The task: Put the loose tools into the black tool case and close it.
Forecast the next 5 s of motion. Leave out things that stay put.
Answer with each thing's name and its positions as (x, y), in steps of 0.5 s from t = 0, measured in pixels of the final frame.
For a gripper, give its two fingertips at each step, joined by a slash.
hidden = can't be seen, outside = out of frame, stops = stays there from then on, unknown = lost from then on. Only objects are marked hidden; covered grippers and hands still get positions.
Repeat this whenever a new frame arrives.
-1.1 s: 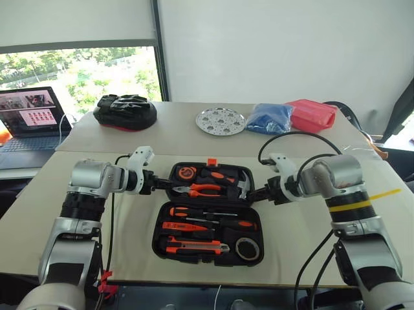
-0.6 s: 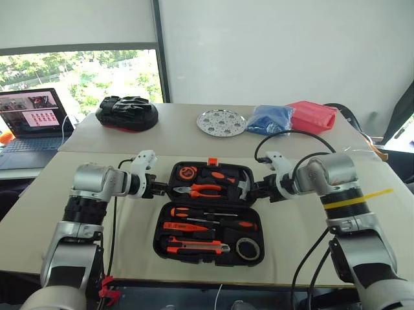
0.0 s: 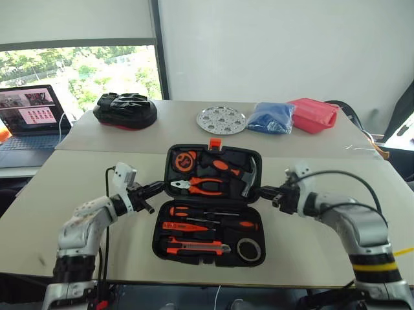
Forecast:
black tool case: (210, 206) (206, 217) (202, 230) (193, 238) (194, 250) (193, 253) (193, 253) (209, 222) (212, 220) stops
left gripper: (166, 182)/(166, 187) (157, 192)/(158, 197) (149, 204)/(151, 209) (141, 210)/(142, 223) (146, 212)/(144, 247) (109, 223)/(116, 249) (136, 249)/(135, 255) (159, 239)/(159, 243) (179, 225)/(180, 228) (201, 208)/(202, 211) (211, 197)/(212, 200)
right gripper: (256, 188)/(256, 192) (264, 198)/(264, 211) (270, 206)/(270, 231) (281, 213)/(280, 242) (283, 214)/(283, 244) (280, 239)/(281, 261) (252, 249)/(252, 252) (251, 199)/(252, 203) (242, 215)/(242, 219) (230, 242)/(230, 245) (219, 248)/(219, 251)

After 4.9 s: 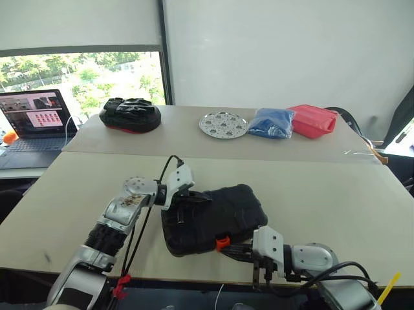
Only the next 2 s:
left gripper: (212, 197)/(212, 200) (211, 198)/(212, 201) (205, 199)/(206, 202) (186, 202)/(188, 209) (125, 211)/(134, 231)
right gripper: (219, 248)/(219, 251) (215, 249)/(216, 252) (213, 244)/(214, 247) (251, 232)/(249, 240) (322, 209)/(310, 240)

